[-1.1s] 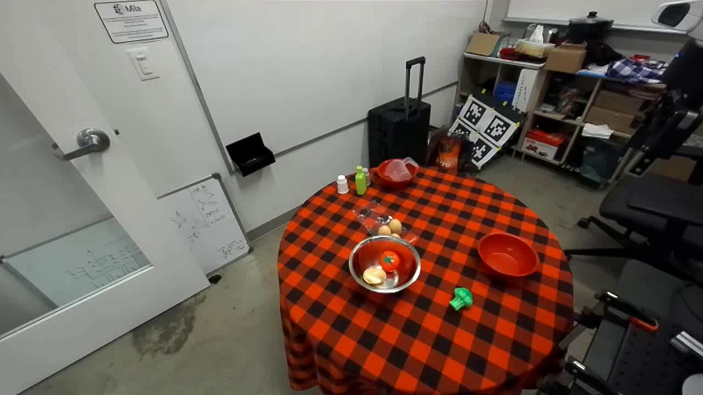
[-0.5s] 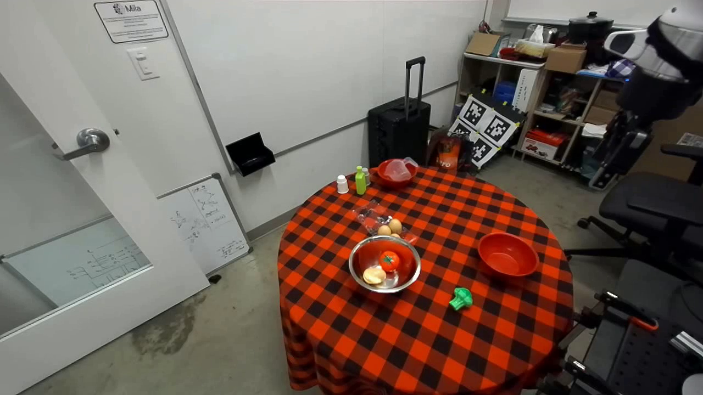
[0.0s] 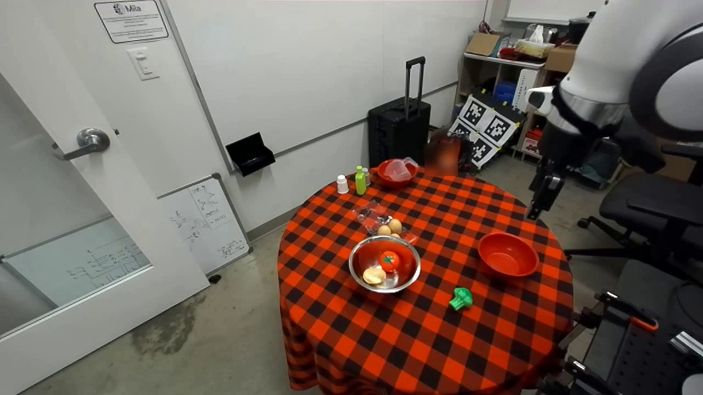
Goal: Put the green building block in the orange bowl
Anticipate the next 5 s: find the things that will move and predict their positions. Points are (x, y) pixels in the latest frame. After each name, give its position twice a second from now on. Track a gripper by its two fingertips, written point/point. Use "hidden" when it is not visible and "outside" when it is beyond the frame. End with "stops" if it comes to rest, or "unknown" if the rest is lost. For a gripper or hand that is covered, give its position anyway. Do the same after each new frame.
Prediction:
green toy broccoli: (461, 298) (461, 298) (461, 298) (461, 298) (461, 298) (461, 298) (461, 298) (461, 288) (473, 267) (500, 255) (518, 248)
gripper: (533, 189)/(529, 216) (486, 236)/(478, 261) (467, 263)/(455, 286) (469, 276)/(451, 296) (473, 285)/(453, 304) (473, 294)/(453, 312) (468, 301)/(455, 313) (465, 294)/(451, 306) (480, 265)/(465, 276) (515, 250)/(499, 258) (528, 254)/(510, 260)

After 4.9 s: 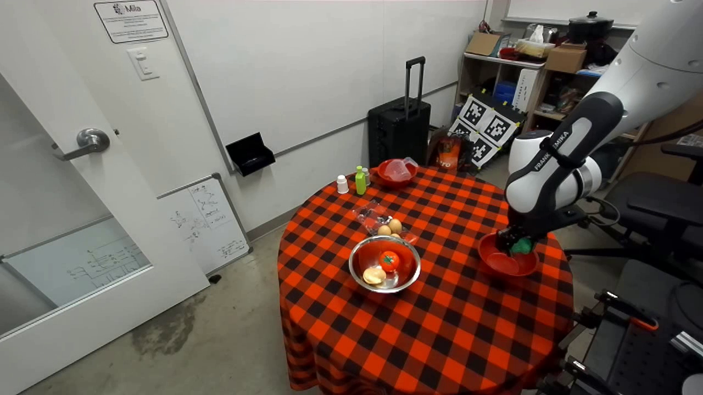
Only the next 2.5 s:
green toy broccoli: (520, 246) (513, 254) (505, 261) stops
gripper: (528, 252)/(510, 258) (521, 261)/(504, 265) (515, 264)/(493, 270) (517, 261)/(490, 268) (513, 247)/(487, 253) (505, 231)/(481, 242)

